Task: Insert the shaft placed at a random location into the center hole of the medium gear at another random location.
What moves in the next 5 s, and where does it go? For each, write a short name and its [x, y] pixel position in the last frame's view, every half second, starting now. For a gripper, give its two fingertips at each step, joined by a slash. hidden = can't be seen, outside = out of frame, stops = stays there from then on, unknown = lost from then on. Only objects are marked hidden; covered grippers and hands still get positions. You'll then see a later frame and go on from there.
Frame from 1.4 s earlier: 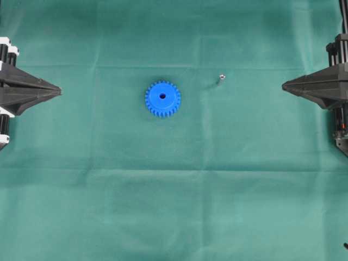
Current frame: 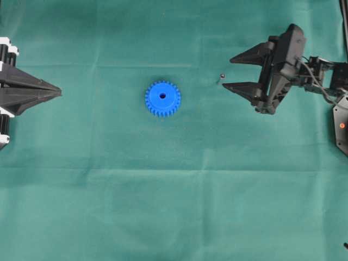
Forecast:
small metal shaft: [221, 79] [221, 79] [221, 79] [220, 78] [221, 71] [203, 75] [182, 83] [160, 90] stops
robot's right gripper: [222, 88]/[230, 60] [217, 91]/[225, 65] [217, 83]/[221, 73] [218, 80]/[219, 76] [218, 71]/[219, 66] [217, 69]/[218, 64] [173, 86]/[173, 82] [154, 94]/[155, 89] [156, 95]/[156, 90] [155, 94]/[156, 89] [156, 91]/[157, 86]

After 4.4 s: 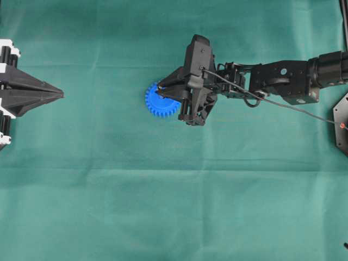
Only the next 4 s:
robot's right gripper: [155, 94]/[156, 90] [156, 91]/[157, 86] [156, 95]/[157, 90] [158, 96]/[159, 92] [158, 100]/[159, 95] [158, 100]/[159, 96] [156, 116]/[160, 87] [155, 111]/[159, 82] [160, 102]/[163, 69]

